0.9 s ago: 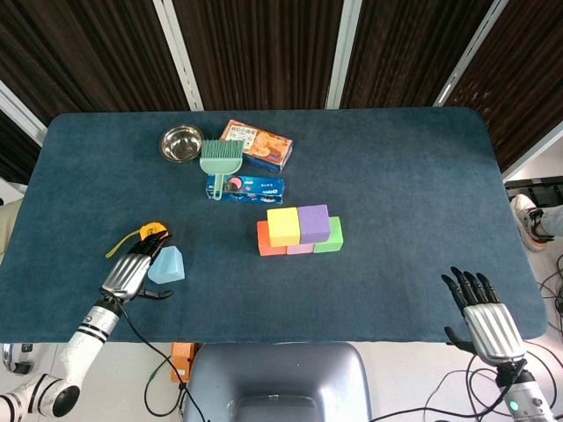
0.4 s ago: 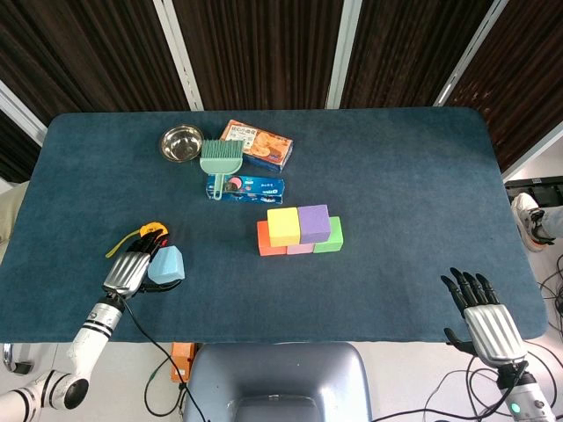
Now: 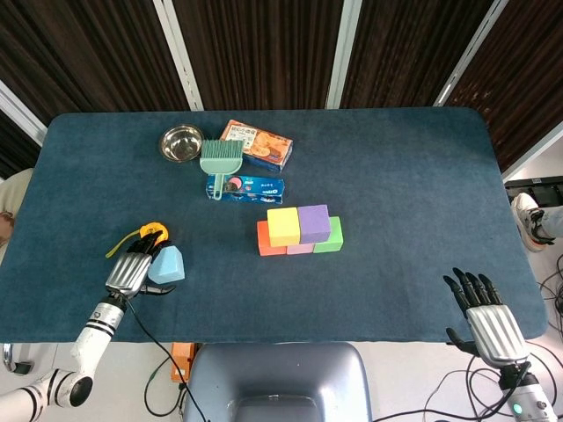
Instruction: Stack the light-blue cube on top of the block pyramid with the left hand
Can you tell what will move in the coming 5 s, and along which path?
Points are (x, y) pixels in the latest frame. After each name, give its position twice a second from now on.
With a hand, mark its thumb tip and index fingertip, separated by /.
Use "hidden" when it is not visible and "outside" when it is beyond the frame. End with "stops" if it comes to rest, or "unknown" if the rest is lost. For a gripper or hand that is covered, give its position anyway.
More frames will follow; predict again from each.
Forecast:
light-blue cube: (165, 265) (164, 265) (166, 252) (183, 232) (239, 212) (279, 204) (289, 200) (294, 206) (301, 213) stops
left robot hand: (175, 287)/(170, 242) (168, 282)/(163, 244) (168, 270)/(167, 233) (185, 251)/(187, 212) (240, 232)/(241, 186) (280, 223)/(282, 177) (293, 219)/(290, 175) (299, 224)/(291, 182) (306, 231)/(304, 189) stops
right robot hand: (448, 329)/(444, 276) (448, 329)/(444, 276) (447, 329)/(444, 276) (448, 328)/(446, 275) (454, 325)/(453, 271) (462, 323)/(463, 268) (463, 323)/(465, 268) stops

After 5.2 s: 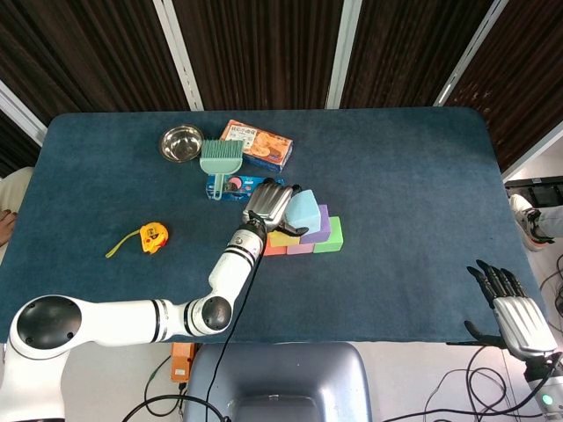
left robot hand: (308, 229)/(300, 188) (306, 232)/(303, 189) (306, 232)/(302, 190) (308, 231)/(301, 188) (306, 231)/(302, 187) (304, 232)/(303, 187) (301, 231)/(303, 187) (302, 231)/(303, 186) (311, 229)/(307, 183) (271, 241)/(274, 186) (163, 287)/(167, 224)

